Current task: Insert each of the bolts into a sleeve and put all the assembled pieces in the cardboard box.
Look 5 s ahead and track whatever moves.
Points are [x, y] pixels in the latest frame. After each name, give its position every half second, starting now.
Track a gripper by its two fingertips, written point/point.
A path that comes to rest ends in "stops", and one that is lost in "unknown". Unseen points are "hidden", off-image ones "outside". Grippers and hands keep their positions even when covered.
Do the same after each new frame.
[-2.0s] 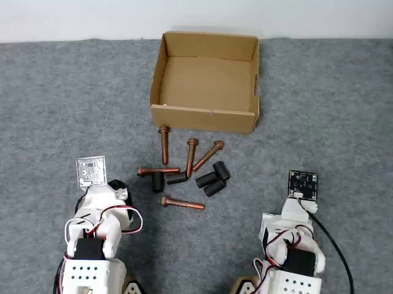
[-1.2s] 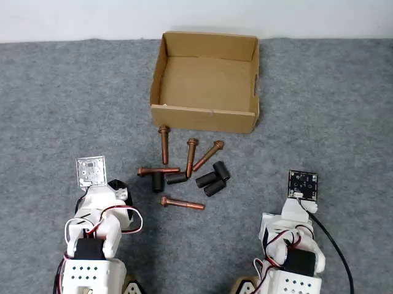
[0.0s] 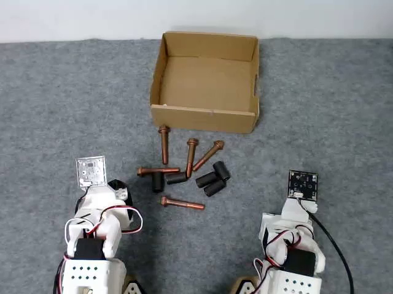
right gripper: [281, 217]/[287, 217] [281, 217]/[287, 217] [268, 206]/[274, 206] [257, 175]/[264, 174] [239, 155]/[250, 152] [220, 164]/[234, 159] [215, 171]/[230, 165] [217, 173]/[230, 167] [222, 173]/[235, 168] [265, 165]/[278, 163] [275, 179]/[288, 177]

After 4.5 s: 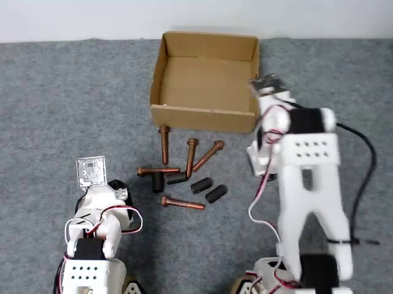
black sleeve: hidden hidden hidden [296, 196] [296, 197] [296, 197] [306, 199] stops
copper bolt: [165, 144] [165, 144] [165, 144] [165, 144] [165, 144] [165, 144] [165, 144] [165, 144] [165, 144] [164, 144] [156, 138]
left gripper: [112, 183]/[119, 182] [117, 183]/[123, 182] [122, 183]/[128, 182] [126, 178]/[133, 178] [130, 168]/[136, 168] [133, 157]/[140, 159] [143, 133]/[157, 135] [149, 126]/[167, 129] [152, 135]/[168, 138] [154, 141]/[168, 144] [150, 134]/[162, 137]
right gripper: [265, 165]/[278, 163] [275, 179]/[288, 177] [284, 193]/[298, 191] [290, 201]/[304, 200] [289, 201]/[304, 200] [289, 202]/[303, 200] [299, 203]/[313, 203] stops

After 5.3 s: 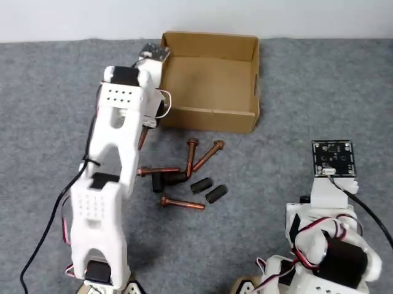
black sleeve: [305, 200] [309, 198] [263, 183] [235, 188] [207, 194] [178, 199] [177, 198] [176, 200] [184, 186] [205, 149] [226, 113]
copper bolt: [146, 129] [128, 144] [117, 121] [131, 139] [145, 156] [158, 174] [169, 184] [175, 197] [183, 184] [205, 148] [226, 111]
left gripper: [142, 124]/[152, 126] [123, 135]/[135, 138] [111, 121]/[123, 122] [122, 137]/[135, 139] [134, 154]/[148, 156] [146, 170]/[160, 173] [156, 180]/[174, 189] [154, 190]/[178, 205] [142, 193]/[170, 208] [132, 190]/[152, 199] [123, 187]/[134, 191]
right gripper: [298, 205]/[313, 203] [300, 202]/[316, 202] [254, 185]/[271, 186] [226, 191]/[242, 188] [197, 197]/[212, 189] [169, 203]/[183, 190] [169, 203]/[183, 187] [167, 204]/[183, 189] [175, 189]/[191, 176] [196, 150]/[213, 143] [217, 112]/[234, 109]

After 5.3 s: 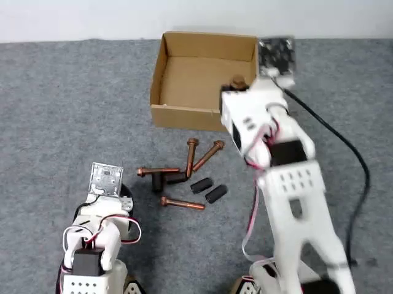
black sleeve: [238, 91] [222, 84] hidden hidden hidden hidden [233, 94] stops
copper bolt: [238, 89] [222, 84] hidden hidden hidden hidden [233, 97] stops
left gripper: [117, 185]/[123, 186] [109, 184]/[115, 185] stops
right gripper: [229, 89]/[247, 89] [214, 84]/[229, 81] [224, 94]/[239, 91] [223, 104]/[242, 100] [220, 130]/[239, 128] [200, 169]/[217, 169] [202, 189]/[220, 191] [204, 189]/[220, 196] [206, 191]/[221, 200] [208, 193]/[222, 203] [228, 190]/[241, 200]

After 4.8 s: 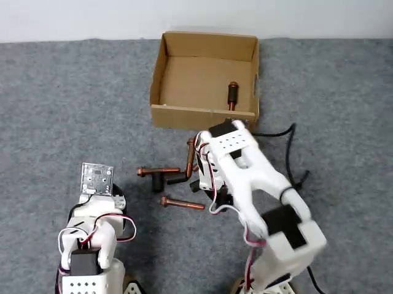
black sleeve: [223, 195] hidden [289, 188] [292, 189] [294, 189] [294, 189] [294, 189] [293, 190] [289, 189] [268, 190] [228, 198]
copper bolt: [191, 157] [191, 157] [191, 157] [191, 157] [191, 157] [191, 157] [191, 157] [185, 161] [184, 161] [178, 155] [163, 157]
black sleeve: [158, 182] [158, 182] [158, 182] [158, 182] [158, 182] [158, 182] [158, 182] [154, 183] hidden hidden [145, 184]
black sleeve: [176, 178] [176, 178] [176, 178] [176, 178] [176, 178] [176, 178] [176, 178] [171, 179] [167, 184] hidden [166, 187]
left gripper: [109, 184]/[115, 185] [109, 184]/[115, 185] [111, 186]/[117, 187] [124, 179]/[132, 180] [147, 165]/[159, 167] [171, 153]/[188, 155] [180, 150]/[197, 153] [178, 154]/[191, 157] [180, 154]/[192, 156] [172, 149]/[185, 151] [153, 152]/[167, 153]
right gripper: [216, 192]/[229, 202] [247, 188]/[260, 197] [272, 185]/[284, 194] [282, 184]/[296, 194] [284, 185]/[298, 194] [284, 185]/[298, 194] [284, 185]/[298, 194] [283, 185]/[297, 195] [279, 186]/[294, 194] [257, 189]/[274, 193] [219, 200]/[236, 197]

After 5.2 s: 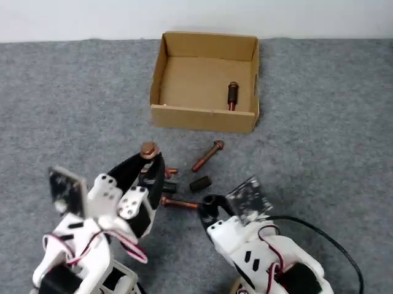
black sleeve: [210, 203] [183, 199] [181, 198] [182, 197] [183, 195] [186, 195] [204, 185] [232, 165] [232, 131] [225, 93] hidden
copper bolt: [157, 160] [170, 176] [166, 176] [169, 181] [177, 189] [183, 190] [204, 181] [233, 162] [232, 130] [225, 92] hidden
left gripper: [144, 156]/[159, 156] [156, 170]/[173, 171] [151, 169]/[167, 170] [155, 176]/[171, 179] [162, 185]/[178, 194] [164, 187]/[188, 198] [145, 181]/[166, 189] [114, 176]/[120, 177] [110, 186]/[116, 186] stops
right gripper: [201, 207]/[219, 199] [174, 206]/[189, 192] [173, 205]/[187, 190] [174, 205]/[188, 190] [178, 204]/[190, 188] [183, 203]/[194, 184] [200, 189]/[214, 175] [223, 163]/[242, 160] [222, 129]/[241, 128] [214, 93]/[231, 91] [209, 97]/[224, 92]

